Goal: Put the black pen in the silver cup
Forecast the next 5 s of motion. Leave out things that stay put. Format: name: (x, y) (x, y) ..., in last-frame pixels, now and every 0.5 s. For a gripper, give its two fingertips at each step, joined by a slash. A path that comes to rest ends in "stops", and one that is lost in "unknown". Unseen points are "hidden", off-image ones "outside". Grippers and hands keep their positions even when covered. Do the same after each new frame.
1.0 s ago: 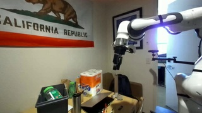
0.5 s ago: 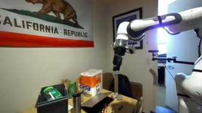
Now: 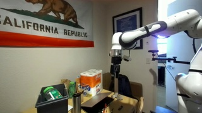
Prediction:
black pen: (103, 111) (103, 111) (103, 111) (103, 111) (103, 111) (103, 111) hidden hidden hidden (104, 110) (101, 104)
gripper: (116, 78)/(113, 80) (114, 87)/(110, 90) (113, 96)/(109, 101) (114, 101)/(109, 107) (114, 106)/(108, 111) (111, 109)/outside (106, 110)/outside outside outside outside (101, 107)/(100, 108)

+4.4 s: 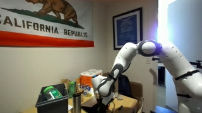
black pen: (104, 111) (101, 105) (98, 99) (95, 94) (92, 90) (84, 92) (80, 92) (77, 92) hidden hidden hidden
gripper: outside (102, 109)/(101, 109) (96, 100)/(96, 100) (93, 96)/(92, 96) (89, 93)/(89, 93) (81, 93)/(80, 94) (75, 92)/(74, 92) (75, 92)/(74, 92) (72, 89)/(72, 89) (75, 91)/(73, 92) (80, 86)/(75, 90)

